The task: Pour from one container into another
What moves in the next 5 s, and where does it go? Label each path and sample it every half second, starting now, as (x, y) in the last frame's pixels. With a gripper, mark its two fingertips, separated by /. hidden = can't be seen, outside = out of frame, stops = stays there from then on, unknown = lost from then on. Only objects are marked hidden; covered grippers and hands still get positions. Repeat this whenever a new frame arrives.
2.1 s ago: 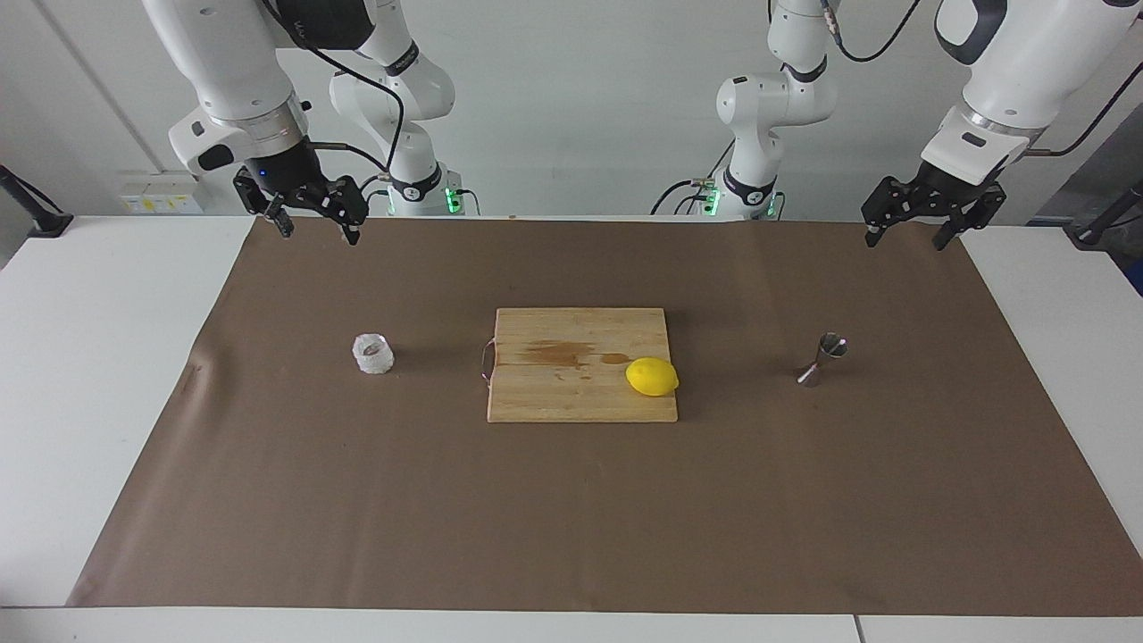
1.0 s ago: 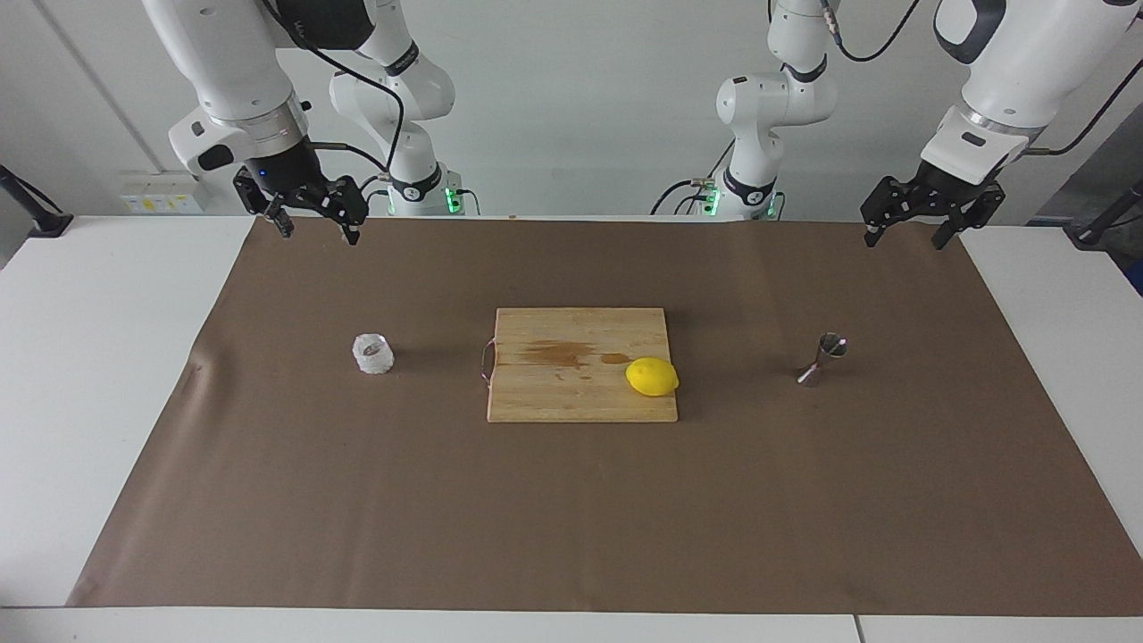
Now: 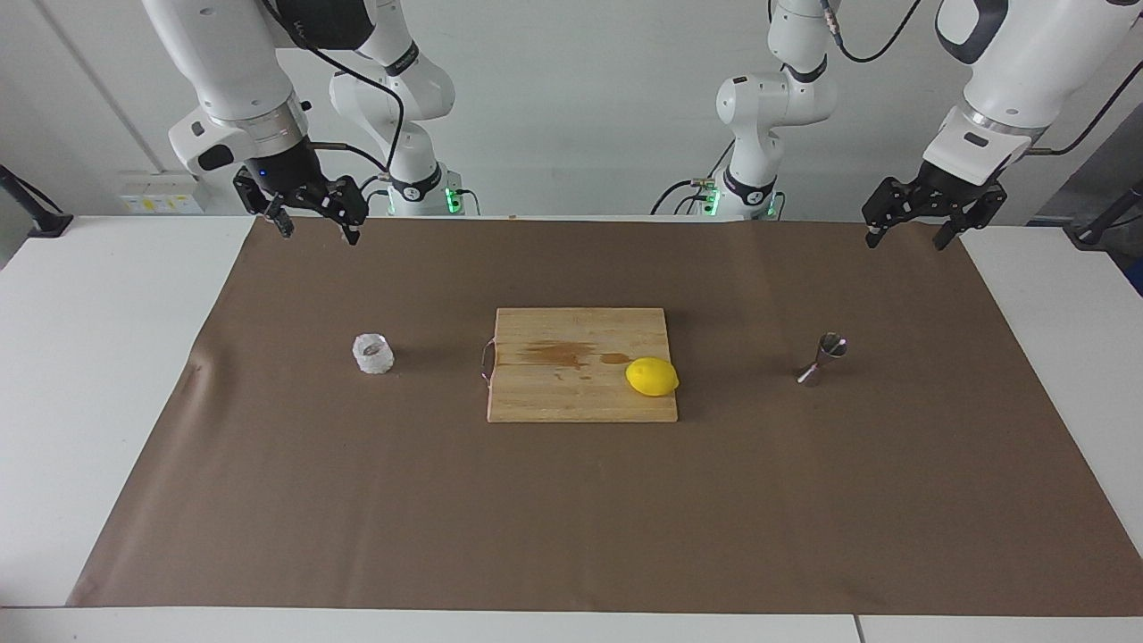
robot's left gripper: (876, 243)/(938, 244) (884, 276)/(938, 275) (898, 313)/(932, 298) (873, 348)/(896, 320) (854, 372)/(867, 334) (852, 378)/(861, 339) (839, 381)/(847, 343) (828, 375)/(838, 338) (828, 369)/(839, 331) (827, 369)/(837, 332) (824, 365)/(831, 336)

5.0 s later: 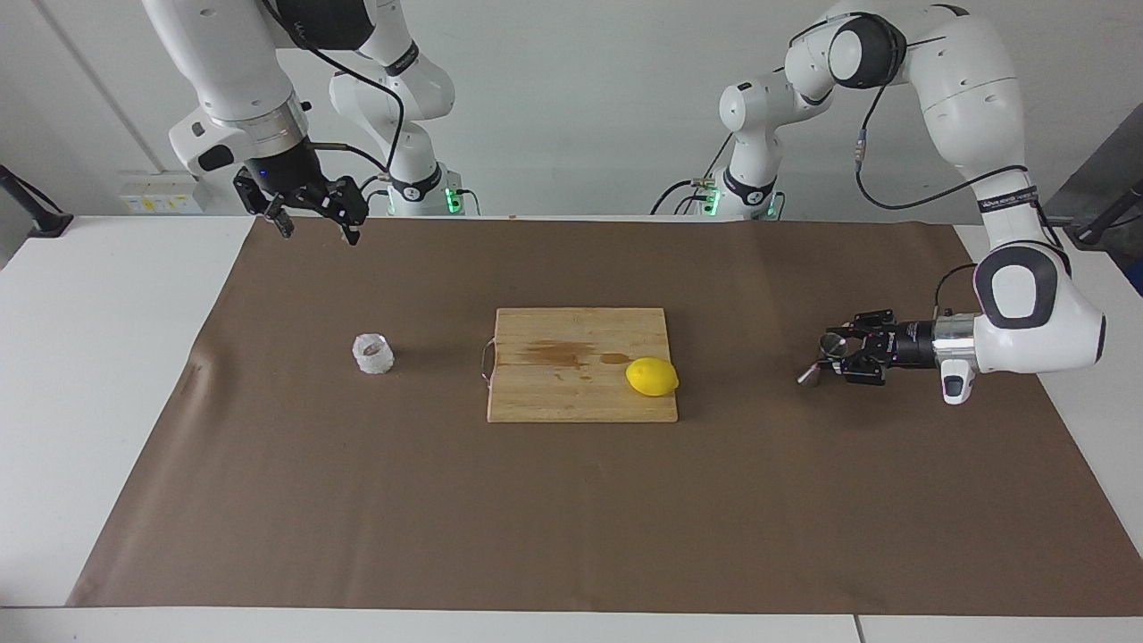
metal jigger: (822, 359) (822, 359) (822, 358) (815, 353) (793, 338) (766, 321) (721, 318) (655, 326) (597, 337) (561, 342) (554, 344)
robot's left gripper: (824, 366)/(832, 336) (823, 363)/(829, 340) (822, 360)/(825, 344) (820, 360)/(823, 344) (794, 342)/(798, 326) (768, 324)/(774, 307) (718, 317)/(725, 300) (651, 325)/(659, 309) (589, 343)/(597, 326) (550, 345)/(558, 329) (547, 348)/(555, 331)

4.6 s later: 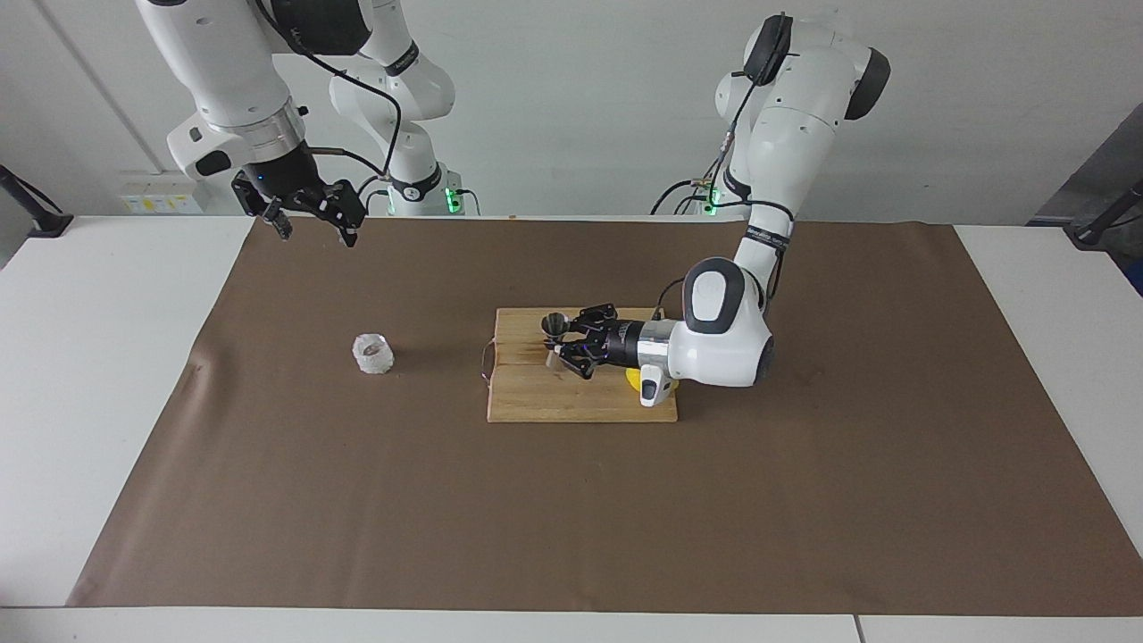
robot's left gripper: (548, 346)/(556, 329) (547, 348)/(555, 331) (547, 352)/(558, 328) (565, 341)/(591, 303) (647, 305)/(680, 267) (714, 294)/(758, 266) (779, 307)/(832, 293) (822, 315)/(876, 303) (821, 323)/(875, 314) (843, 308)/(897, 303) (865, 267)/(922, 262)
robot's right gripper: (290, 234)/(351, 241) (289, 234)/(349, 242) (289, 234)/(349, 242) (289, 234)/(349, 242) (289, 236)/(351, 240) (291, 244)/(355, 235) (292, 265)/(348, 236) (302, 296)/(342, 255) (326, 335)/(348, 291) (342, 355)/(355, 312) (353, 361)/(364, 320)

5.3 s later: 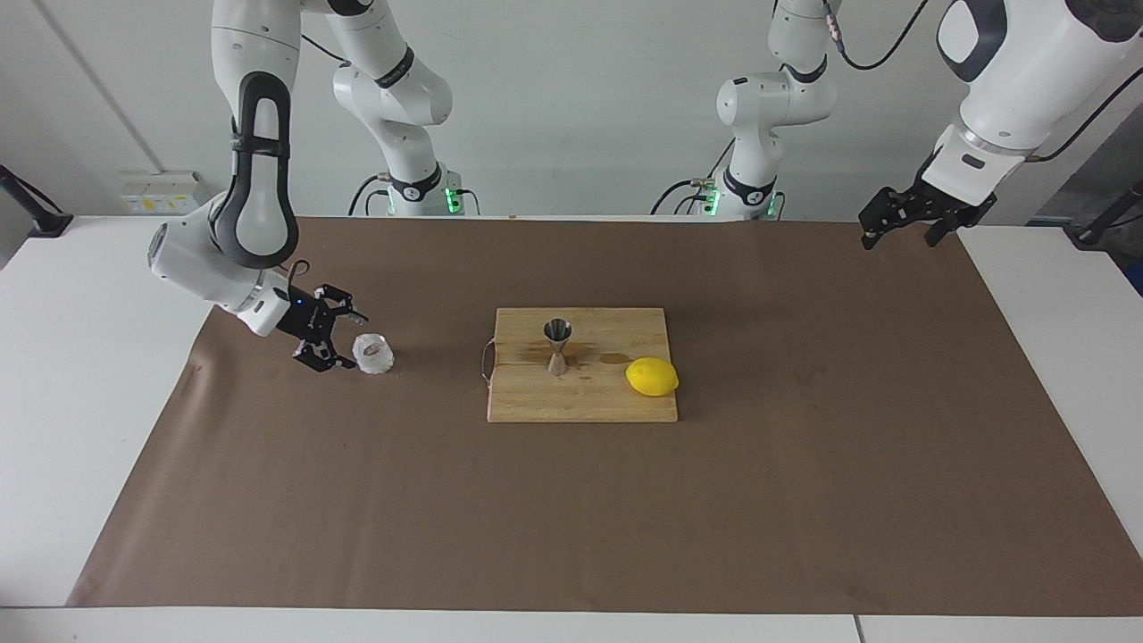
small white cup: (373, 354) (373, 354) (373, 354) (378, 349) (383, 348) (393, 346) (416, 343) (460, 341) (503, 338) (527, 336) (529, 334)
robot's right gripper: (356, 366)/(367, 325) (367, 370)/(378, 330) (373, 371)/(383, 330) (380, 367)/(388, 336) (386, 364)/(392, 343) (395, 365)/(401, 344) (417, 360)/(424, 338) (460, 363)/(467, 339) (507, 359)/(514, 336) (518, 357)/(523, 335) (521, 355)/(522, 334)

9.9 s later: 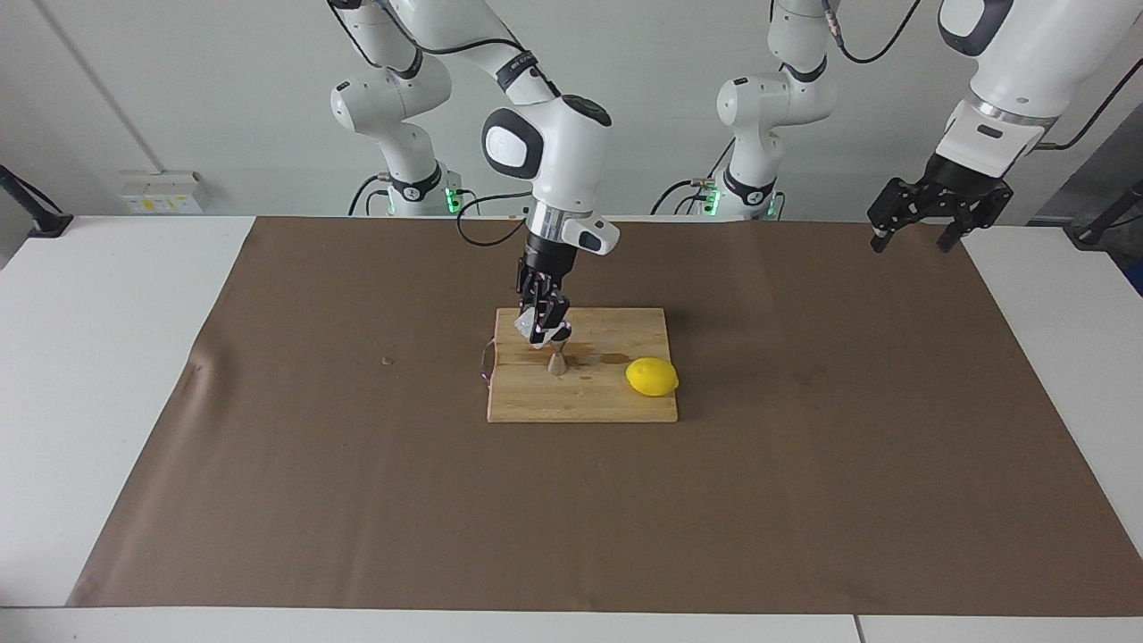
small white cup: (536, 327) (527, 328) (520, 327) (494, 338) (469, 346) (447, 352) (414, 353) (398, 355) (387, 356) stops
robot's right gripper: (536, 341)/(526, 325) (525, 343)/(519, 325) (516, 345)/(513, 326) (486, 361)/(486, 340) (464, 366)/(466, 344) (444, 370)/(449, 349) (413, 373)/(417, 352) (397, 373)/(402, 352) (383, 378)/(392, 346) (363, 374)/(380, 335) (343, 366)/(374, 326)

